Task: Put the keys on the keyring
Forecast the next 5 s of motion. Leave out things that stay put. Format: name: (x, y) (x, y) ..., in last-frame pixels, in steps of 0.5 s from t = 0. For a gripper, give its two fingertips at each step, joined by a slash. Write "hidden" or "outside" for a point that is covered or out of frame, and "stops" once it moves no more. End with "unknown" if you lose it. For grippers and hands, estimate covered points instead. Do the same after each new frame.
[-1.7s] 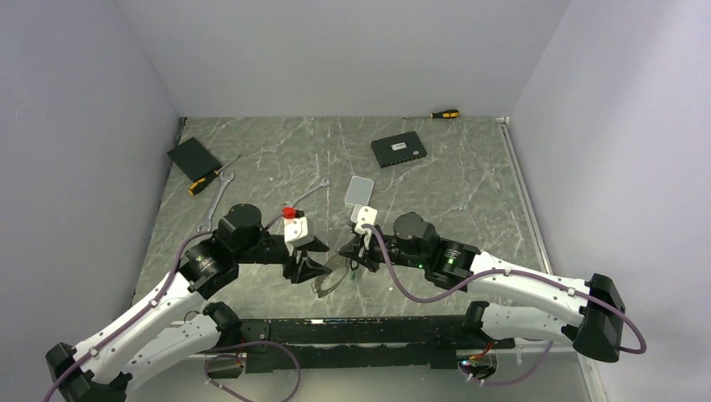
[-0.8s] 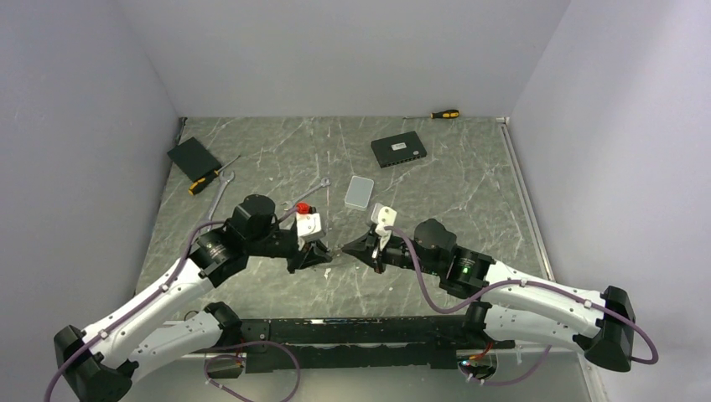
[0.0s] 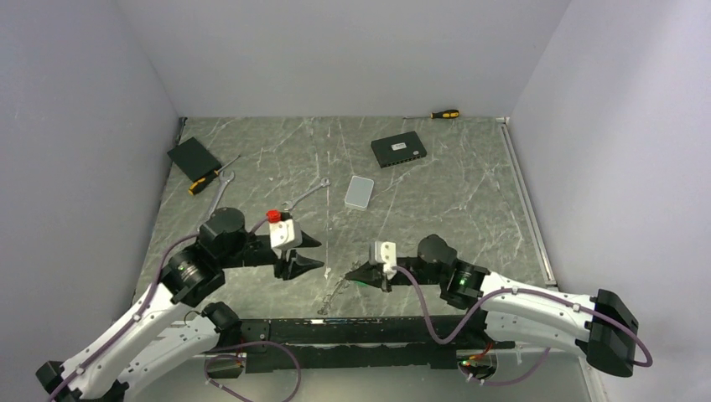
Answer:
large metal keyring: (333, 292) (335, 290) (332, 296) (328, 290) (328, 284) (326, 279) (323, 277) (328, 278) (325, 279) (323, 273) (323, 268)
key with green tag: (361, 283) (346, 272) (340, 291) (337, 274) (336, 282) hidden (333, 275) (342, 268) (337, 272) (333, 267) (337, 263)
robot's left gripper: (320, 245)/(323, 262) (329, 260)/(327, 283) (333, 262)/(331, 281) (330, 261)/(328, 283) (330, 261)/(328, 284) (328, 254)/(328, 271) (326, 253)/(326, 255) (323, 255)/(324, 259) (324, 245)/(326, 275) (328, 250)/(330, 275) (329, 253)/(329, 253)
robot's right gripper: (345, 276)/(345, 276) (346, 279)/(346, 279) (339, 277)/(339, 277) (334, 268)/(334, 268) (334, 260)/(334, 260) (331, 256)/(331, 256) (331, 257)/(331, 257) (336, 259)/(336, 258) (333, 258)/(333, 258) (332, 252)/(332, 252) (330, 249)/(330, 249)

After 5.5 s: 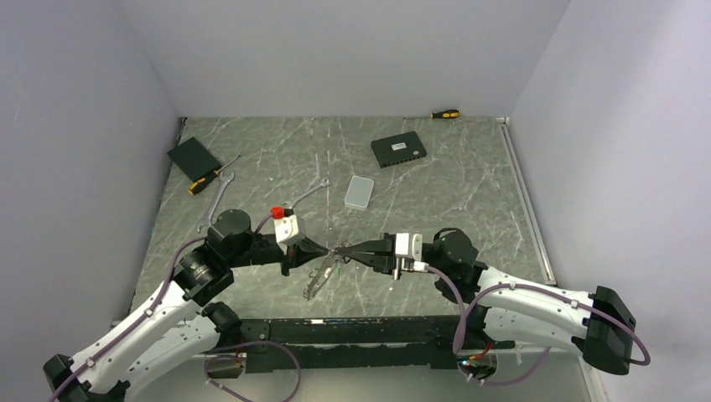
large metal keyring: (324, 272) (324, 280) (335, 284) (343, 276) (340, 276) (338, 272) (337, 268) (334, 270) (334, 273) (326, 275) (314, 273)
robot's left gripper: (327, 251)/(327, 251) (322, 245)/(322, 245) (325, 254)/(326, 271) (325, 250)/(326, 276) (327, 236)/(331, 271) (332, 240)/(335, 264) (335, 242)/(336, 257) (333, 251)/(333, 251) (328, 254)/(328, 254) (323, 255)/(323, 255) (320, 254)/(320, 254)
robot's right gripper: (335, 250)/(335, 250) (334, 260)/(334, 260) (341, 271)/(341, 271) (345, 257)/(344, 257) (342, 255)/(341, 255) (338, 248)/(338, 248) (337, 244)/(337, 244) (337, 246)/(337, 246) (340, 251)/(340, 251) (339, 257)/(338, 255) (338, 272)/(328, 249)

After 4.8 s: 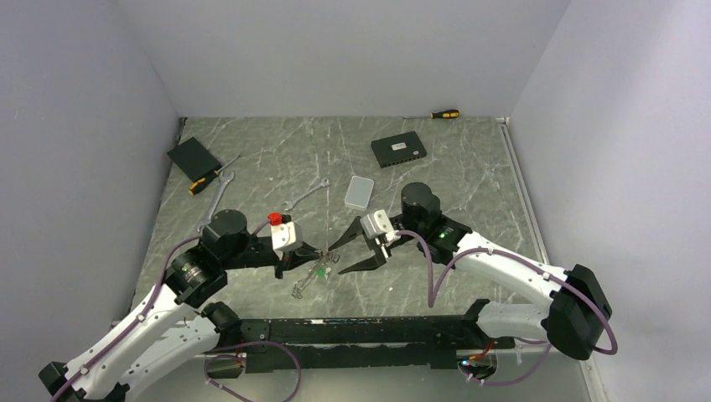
large metal keyring: (314, 273) (314, 272) (314, 271) (316, 271) (322, 273) (324, 272) (320, 273) (325, 271) (325, 266) (324, 257) (328, 250)
key with green tag: (322, 272) (325, 265) (325, 263) (324, 265) (328, 272) (324, 272) (310, 271) (309, 277) (318, 259) (325, 238) (321, 230)
key with black tag: (333, 259) (331, 258) (330, 257) (330, 256) (327, 259) (324, 261) (315, 263) hidden hidden hidden hidden
robot's left gripper: (321, 254)/(321, 254) (318, 253)/(318, 253) (318, 253)/(318, 253) (317, 250)/(317, 250) (317, 250)/(317, 250) (317, 250)/(317, 250) (317, 250)/(317, 250) (317, 250)/(317, 250) (318, 253)/(318, 253) (320, 247)/(322, 274) (310, 237)/(316, 259)
robot's right gripper: (338, 272)/(329, 250) (338, 271)/(333, 247) (340, 262)/(339, 237) (339, 262)/(341, 239) (329, 268)/(330, 251) (323, 262)/(326, 246) (317, 264)/(319, 248) (316, 256)/(316, 255) (324, 239)/(324, 239) (324, 228)/(324, 227) (325, 225)/(326, 225)

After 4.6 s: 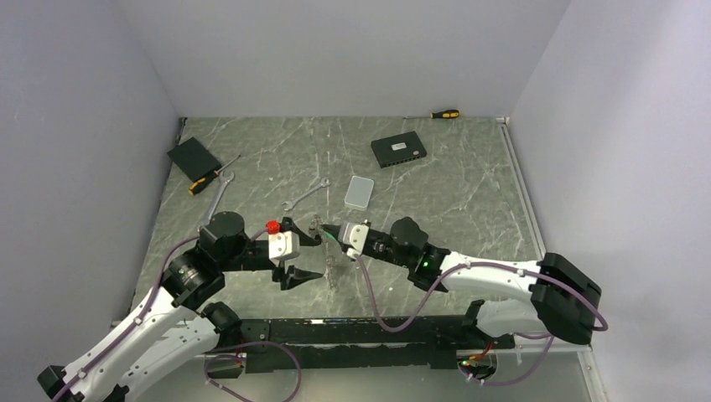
key with green tag: (327, 235) (318, 228) (311, 236) (310, 246) (306, 249) (308, 249) (309, 240) (310, 235) (320, 239) (320, 237) (309, 238)
robot's left gripper: (319, 245)/(322, 274) (306, 234)/(313, 254) (307, 234)/(311, 248) (317, 247)/(318, 251) (316, 243)/(318, 255) (315, 243)/(316, 252) (313, 240)/(314, 245) stops
robot's right gripper: (323, 227)/(324, 227) (327, 224)/(327, 224) (325, 235)/(325, 234) (323, 240)/(323, 240) (321, 242)/(322, 242) (320, 244)/(320, 243) (317, 239)/(317, 239) (318, 238)/(319, 237) (325, 235)/(325, 234) stops

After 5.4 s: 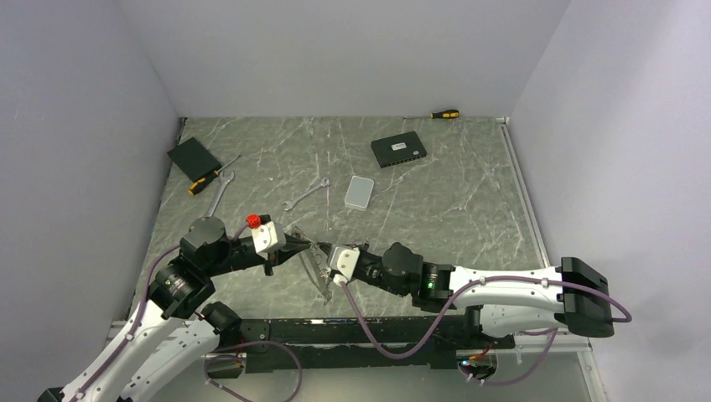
large metal keyring: (312, 263) (312, 261) (310, 254) (314, 256) (319, 260) (323, 257) (327, 254) (329, 264) (329, 276) (340, 285) (338, 281)
key with green tag: (300, 240) (300, 239) (300, 236) (305, 230) hidden hidden hidden (304, 268) (301, 266) hidden hidden
key with black tag: hidden hidden (322, 237) (329, 232) (332, 234) (332, 234) (332, 234) (332, 243) (332, 250) (334, 253) (327, 247)
robot's left gripper: (310, 244)/(310, 244) (309, 244)/(309, 244) (312, 245)/(312, 245) (310, 240)/(310, 240) (315, 243)/(315, 243) (310, 231)/(318, 258) (307, 236)/(312, 256) (308, 237)/(312, 252) (315, 242)/(317, 257) (311, 235)/(312, 239) (304, 237)/(307, 248)
robot's right gripper: (321, 244)/(321, 244) (317, 244)/(318, 244) (319, 235)/(319, 235) (325, 232)/(325, 231) (327, 236)/(328, 235) (327, 226)/(327, 226) (330, 233)/(330, 233) (326, 248)/(326, 247) (326, 256)/(326, 255) (332, 259)/(332, 259) (331, 259)/(331, 258)

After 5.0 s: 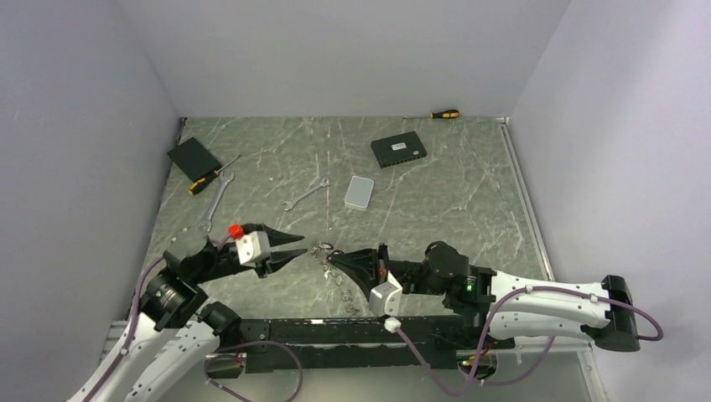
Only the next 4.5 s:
large metal keyring: (338, 281) (317, 278) (330, 281) (328, 277) (321, 260) (316, 238) (322, 232) (324, 251) (324, 259) (324, 259)
key with green tag: hidden (295, 284) hidden hidden hidden hidden (338, 213) (350, 230) (359, 238) (361, 238)
key with black tag: (327, 247) (330, 254) (340, 296) (343, 304) (340, 282) (345, 240) (338, 224) (355, 238) (369, 245) (370, 245)
silver key: (327, 273) (296, 292) (321, 278) (330, 278) (328, 275) (328, 273) (328, 273) (320, 284) (314, 286) (314, 285)
robot's left gripper: (304, 237)/(307, 248) (311, 244)/(313, 257) (313, 254)/(313, 254) (312, 255)/(312, 255) (308, 244)/(308, 244) (302, 232)/(302, 232) (307, 219)/(307, 219) (337, 250)/(337, 250) (326, 239)/(345, 261) (267, 194)/(301, 206)
robot's right gripper: (331, 259)/(331, 259) (325, 258)/(325, 258) (321, 255)/(321, 254) (323, 257)/(330, 229) (344, 262)/(349, 236) (351, 253)/(360, 230) (366, 239)/(382, 219) (370, 236)/(389, 218) (363, 238)/(392, 214) (357, 191)/(389, 178)

